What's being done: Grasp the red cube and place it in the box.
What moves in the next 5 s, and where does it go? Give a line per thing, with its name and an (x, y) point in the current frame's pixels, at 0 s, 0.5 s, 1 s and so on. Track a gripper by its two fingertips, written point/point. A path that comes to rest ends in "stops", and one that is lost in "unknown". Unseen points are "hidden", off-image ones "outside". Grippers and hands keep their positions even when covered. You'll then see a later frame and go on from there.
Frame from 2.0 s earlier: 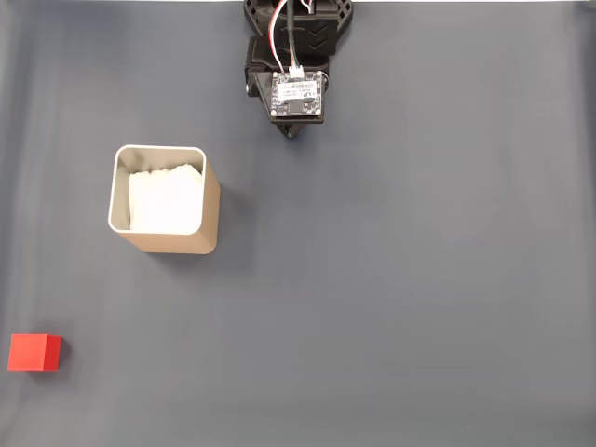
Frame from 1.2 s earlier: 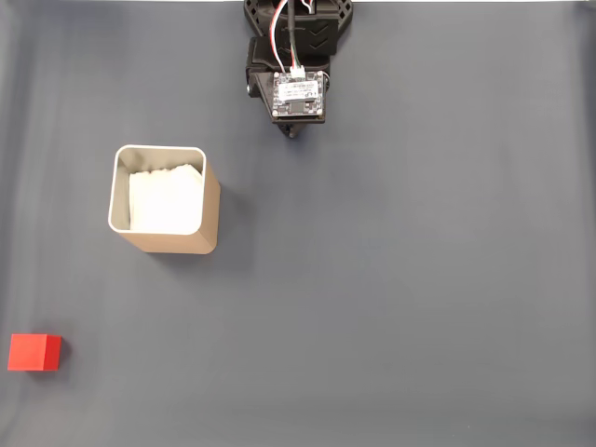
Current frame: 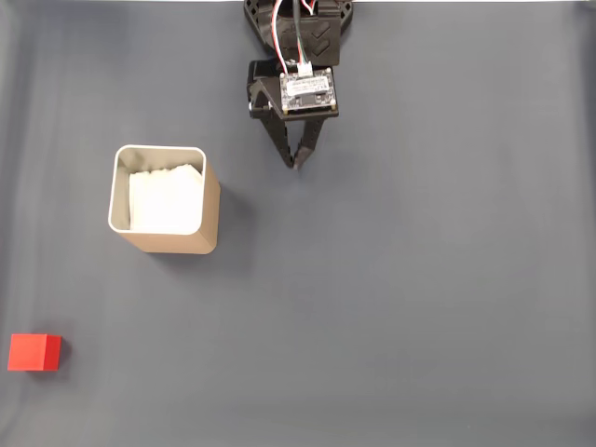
black gripper: (291, 167)/(296, 169) (294, 179)/(302, 180) (292, 196)/(300, 197) (242, 210)/(250, 211) (156, 216)/(162, 221) (86, 219)/(95, 230) (52, 226)/(82, 258) (29, 243)/(89, 294) (18, 263)/(94, 323) (23, 281)/(96, 341) (19, 297)/(90, 356)

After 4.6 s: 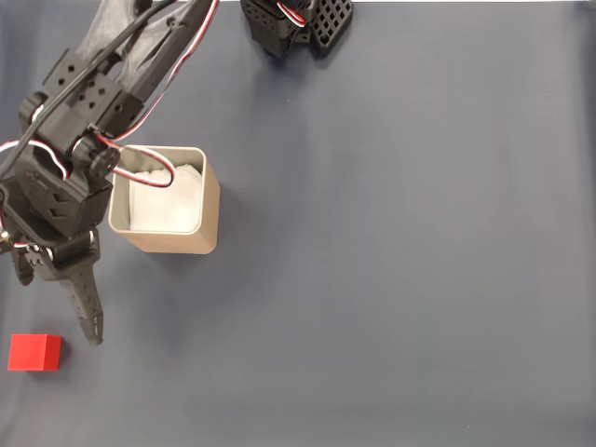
black gripper: (25, 284)/(97, 344) (17, 300)/(88, 359) (9, 316)/(80, 375) (12, 322)/(82, 380) (14, 329)/(83, 385) (19, 329)/(86, 385) (26, 334)/(93, 391) (40, 337)/(107, 394) (49, 337)/(116, 393) (30, 335)/(95, 392) (1, 333)/(65, 393)

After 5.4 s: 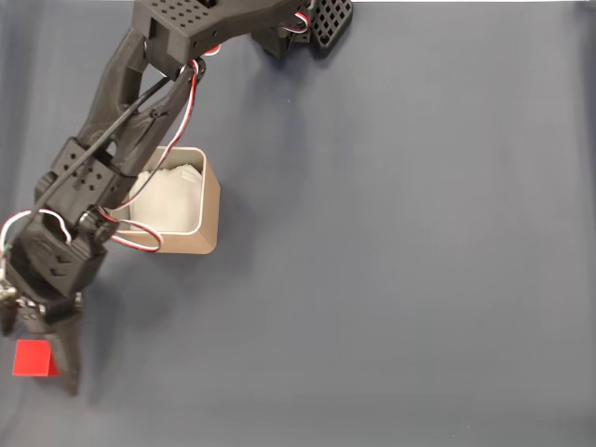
red cube: (39, 359) (39, 359) (44, 364) (46, 367) (48, 367) (56, 364) stops
black gripper: (6, 334)/(72, 395) (21, 335)/(83, 398) (26, 346)/(91, 408) (22, 357)/(89, 416) (30, 350)/(97, 413) (48, 344)/(115, 404) (50, 348)/(119, 408) (32, 354)/(94, 408) (20, 352)/(76, 403) (18, 348)/(74, 397) (24, 342)/(77, 391)

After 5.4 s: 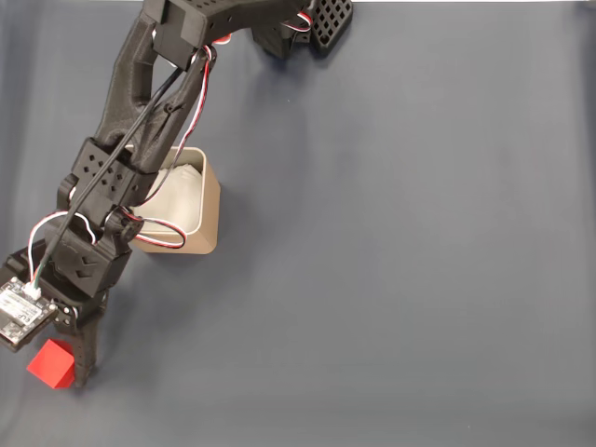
red cube: (57, 364) (54, 363) (54, 363) (54, 363) (52, 361) (46, 351) (52, 315) (61, 276) (69, 240) (77, 204) (94, 180)
black gripper: (29, 336)/(79, 386) (30, 336)/(75, 384) (41, 335)/(89, 386) (45, 336)/(80, 382) (45, 336)/(71, 379) (40, 328)/(68, 371) (45, 293)/(77, 337) (53, 255)/(88, 300) (60, 218)/(98, 266) (67, 182)/(109, 232) (83, 158)/(125, 207)

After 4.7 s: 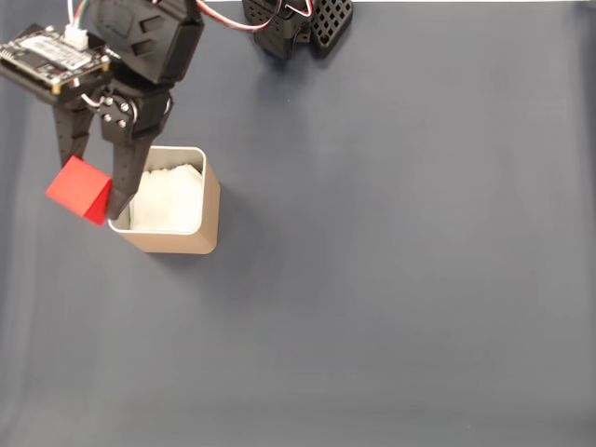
red cube: (80, 190) (103, 173) (123, 160) (132, 162) (142, 165) (146, 168) (151, 174) (174, 199) (166, 204) stops
black gripper: (70, 168)/(113, 218) (92, 152)/(133, 200) (112, 141)/(151, 187) (120, 145)/(159, 188) (129, 149)/(168, 190) (133, 153)/(171, 192) (133, 155)/(174, 193) (135, 163)/(190, 198) (133, 165)/(188, 199) (149, 169)/(187, 192) (169, 173)/(185, 183)

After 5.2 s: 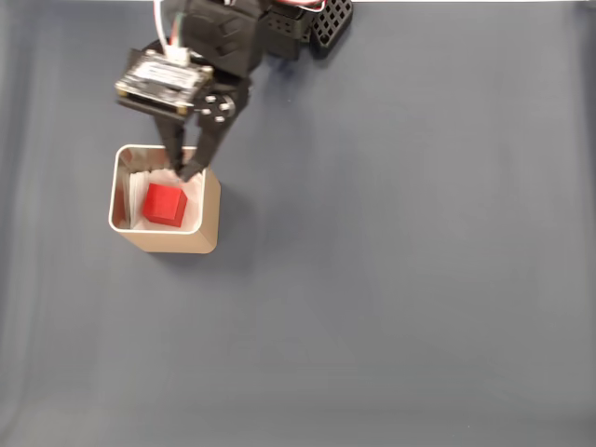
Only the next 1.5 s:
black gripper: (177, 174)/(184, 180) (288, 147)/(294, 149) (305, 128)/(310, 128) (301, 135)/(305, 136)

